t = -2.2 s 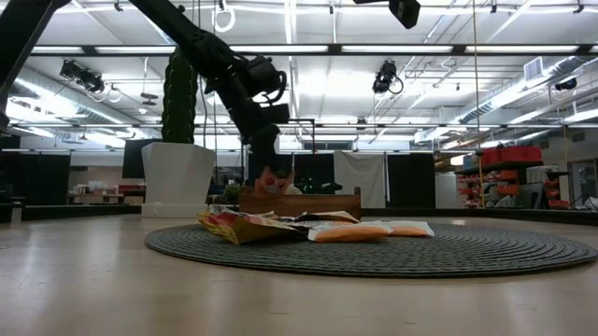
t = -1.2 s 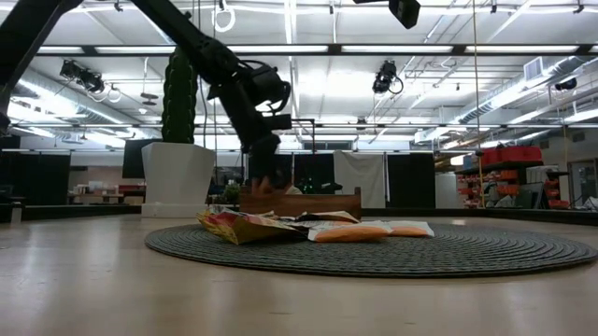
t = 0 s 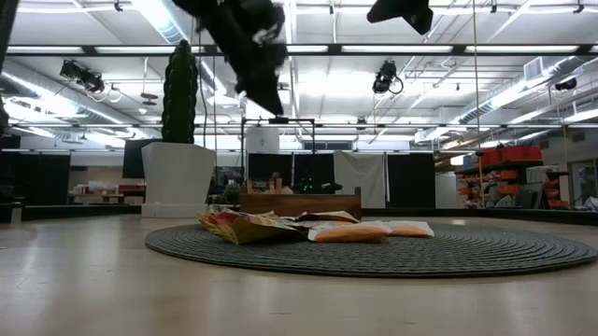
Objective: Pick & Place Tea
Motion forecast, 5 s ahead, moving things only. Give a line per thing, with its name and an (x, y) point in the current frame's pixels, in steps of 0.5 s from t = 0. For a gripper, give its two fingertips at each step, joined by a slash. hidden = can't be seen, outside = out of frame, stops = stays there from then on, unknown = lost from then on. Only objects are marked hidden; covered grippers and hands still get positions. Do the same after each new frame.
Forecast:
tan tea packet: (327, 217) (327, 217) (327, 217) (327, 217) (328, 218) (330, 219) (341, 141) (351, 63) (360, 1) hidden hidden
robot's left gripper: (280, 113)/(284, 112) (280, 95)/(281, 91) (263, 96)/(264, 88) (262, 95)/(265, 87) (261, 95)/(264, 88) (261, 95)/(263, 88) (261, 95)/(264, 88) (303, 20)/(297, 16) outside outside outside
robot's right gripper: (369, 20)/(369, 21) (376, 26)/(376, 27) (382, 86)/(382, 87) (361, 115)/(358, 123) (340, 198)/(339, 193) (340, 223)/(338, 218) (337, 174)/(337, 174) (362, 31)/(362, 31) outside outside outside

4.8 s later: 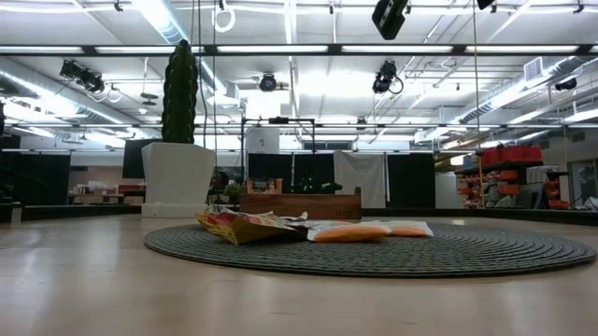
tan tea packet: hidden hidden (344, 1) (318, 41) (312, 101) (311, 164) (304, 176) (302, 186) (301, 191) (301, 194) (300, 197)
robot's left gripper: outside outside outside (307, 27)/(307, 27) (309, 93)/(309, 93) (306, 152)/(306, 152) (299, 167)/(299, 167) (299, 174)/(299, 174) (295, 178)/(295, 178) (300, 176)/(300, 178) (293, 163)/(292, 168)
robot's right gripper: outside outside outside outside outside outside outside outside outside (385, 5)/(385, 6) (386, 6)/(386, 6)

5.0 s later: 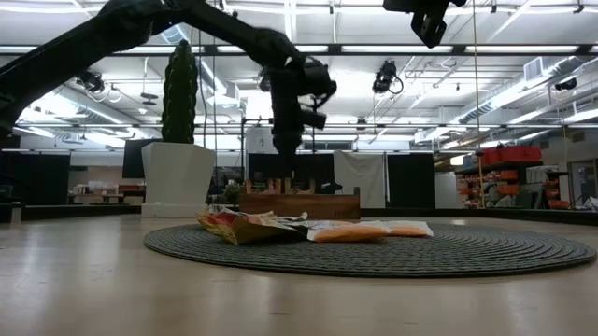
tan and red tea packet: (222, 221) (222, 221) (222, 221) (222, 221) (222, 221) (222, 221) (222, 221) (222, 221) (222, 221) (225, 222) (238, 172)
orange and white sachet: (349, 232) (349, 232) (349, 232) (349, 232) (349, 232) (349, 232) (349, 232) (349, 232) (349, 232) (357, 233) (364, 233)
robot's left gripper: (293, 163)/(292, 168) (299, 80)/(303, 79) (273, 65)/(278, 63) (238, 87)/(249, 87) (207, 91)/(221, 92) (190, 113)/(205, 114) (196, 176)/(214, 171) (177, 205)/(223, 191) (200, 211)/(242, 191) (194, 224)/(231, 210) (205, 227)/(220, 222)
robot's right gripper: (386, 6)/(386, 6) (397, 25)/(397, 27) (400, 48)/(400, 50) (402, 52)/(402, 53) (407, 57)/(406, 59) (410, 48)/(407, 57) (402, 55)/(399, 69) (396, 59)/(393, 73) stops

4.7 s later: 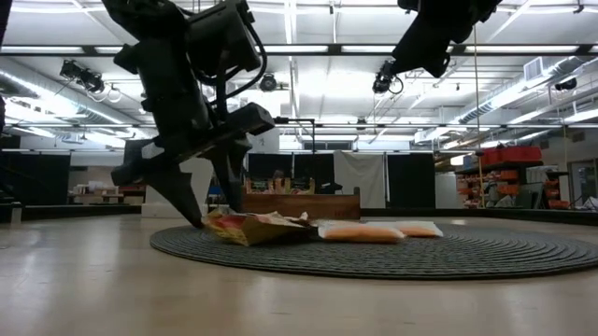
tan and red tea packet: (226, 222) (247, 139) (267, 56) hidden hidden hidden hidden hidden hidden hidden hidden
robot's left gripper: (198, 229)/(234, 216) (213, 217)/(216, 216) (270, 56)/(271, 54) outside outside outside outside outside outside outside outside
robot's right gripper: (394, 58)/(392, 72) (394, 58)/(392, 72) (376, 34)/(369, 44) outside outside outside outside outside outside outside outside

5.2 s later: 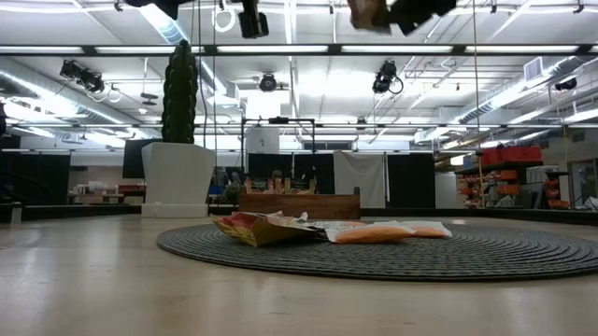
tan and red tea packet: (371, 12) (370, 41) (344, 57) (334, 58) (329, 55) (339, 59) (354, 64) (368, 69) (339, 111) (321, 124) (314, 119)
robot's left gripper: outside (309, 3)/outside (337, 36)/(343, 11) (343, 51)/(349, 30) (338, 49)/(339, 44) (339, 48)/(339, 48) (357, 15)/(357, 15) (366, 58)/(366, 58) (338, 105)/(338, 105) (318, 111)/(318, 111) (317, 100)/(317, 100)
robot's right gripper: (385, 19)/(385, 19) (390, 50)/(390, 50) (362, 66)/(362, 66) (356, 62)/(356, 62) (351, 58)/(351, 58) (387, 45)/(385, 50) (424, 29)/(424, 40) (426, 17)/(424, 30) (410, 9)/(408, 22) (370, 25)/(371, 38) (354, 36)/(356, 47)

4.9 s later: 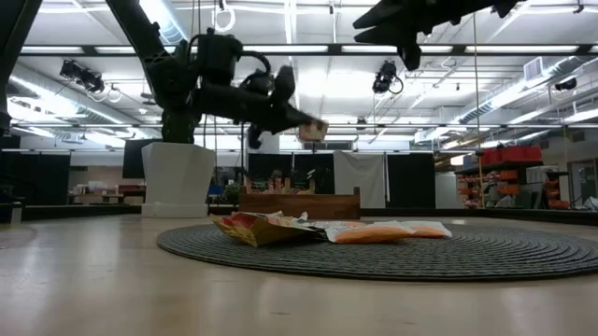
tan and red tea packet: (313, 131) (320, 73) (326, 39) (325, 38) (329, 42) (344, 60) (357, 73) (355, 67) (352, 60) (345, 66) (322, 119)
robot's left gripper: (312, 119)/(312, 119) (315, 49)/(315, 49) (320, 29)/(320, 29) (320, 30)/(320, 30) (319, 42)/(319, 38) (339, 68)/(339, 55) (344, 59)/(345, 46) (344, 62)/(345, 49) (346, 56)/(347, 52) (343, 65)/(343, 65) (315, 113)/(315, 113)
robot's right gripper: (354, 28)/(356, 40) (354, 33)/(355, 52) (332, 26)/(331, 54) (331, 35)/(331, 37) (337, 44)/(337, 44) (370, 72)/(370, 72) (370, 76)/(370, 76) (368, 72)/(368, 72) (366, 65)/(366, 65) (373, 40)/(370, 56) (386, 28)/(382, 56)

